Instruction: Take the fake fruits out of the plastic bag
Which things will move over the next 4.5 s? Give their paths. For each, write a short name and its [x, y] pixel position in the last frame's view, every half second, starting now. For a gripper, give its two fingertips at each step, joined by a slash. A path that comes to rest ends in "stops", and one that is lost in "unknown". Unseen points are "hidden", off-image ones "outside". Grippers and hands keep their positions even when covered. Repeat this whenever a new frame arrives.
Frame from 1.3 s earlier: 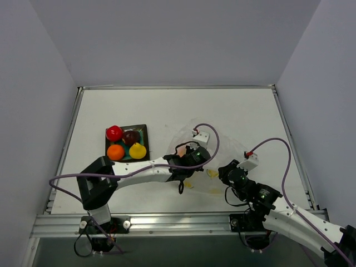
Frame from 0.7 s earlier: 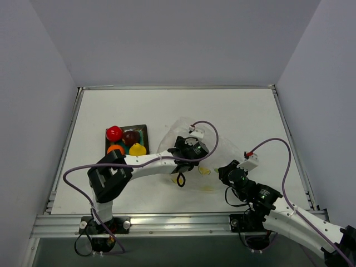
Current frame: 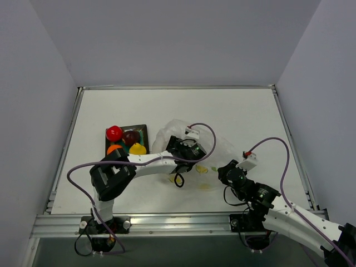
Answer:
orange fake peach: hidden hidden hidden [178, 137] [140, 113] hidden hidden hidden hidden [141, 125]
robot's left gripper: [172, 150]/[187, 154] [173, 149]/[186, 153] [182, 148]/[194, 151] [182, 144]/[195, 148] [139, 121]/[152, 118] [139, 122]/[152, 121] [138, 124]/[150, 124] [136, 125]/[150, 125] [135, 123]/[152, 123] [135, 104]/[155, 101]
robot's right gripper: [219, 169]/[220, 170] [219, 169]/[220, 170] [215, 164]/[223, 167] [212, 160]/[228, 165] [218, 158]/[225, 160] [217, 158]/[223, 160] [216, 157]/[223, 159] [217, 156]/[223, 159] [217, 157]/[224, 159] [217, 150]/[234, 156]

